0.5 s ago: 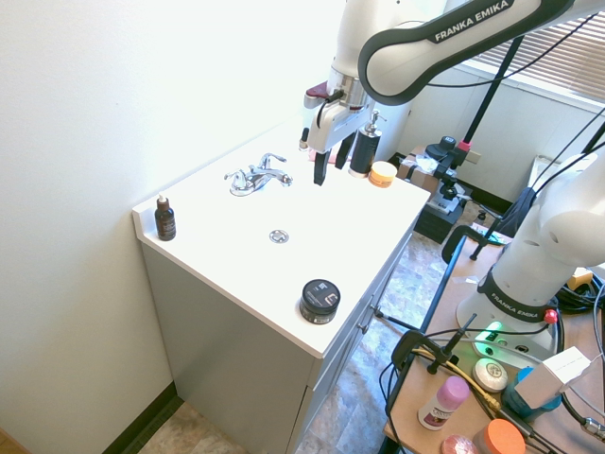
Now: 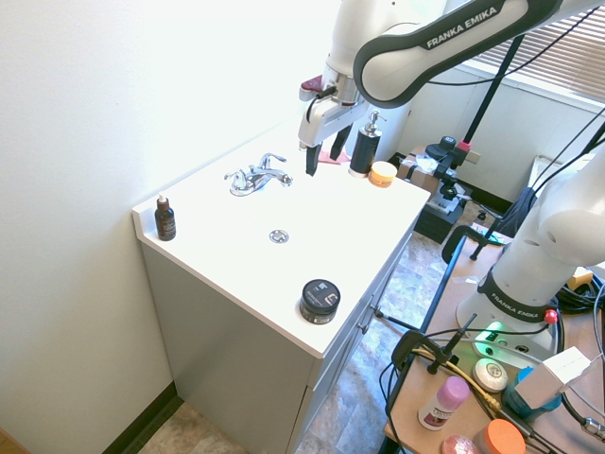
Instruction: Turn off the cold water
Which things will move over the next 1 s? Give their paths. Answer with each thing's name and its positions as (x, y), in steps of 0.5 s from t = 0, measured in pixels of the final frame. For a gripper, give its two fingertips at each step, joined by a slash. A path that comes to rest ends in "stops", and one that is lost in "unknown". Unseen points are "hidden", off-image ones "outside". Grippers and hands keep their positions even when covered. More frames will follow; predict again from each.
robot gripper: (311, 174)/(333, 159) (286, 165)/(312, 150) (287, 168)/(312, 153)

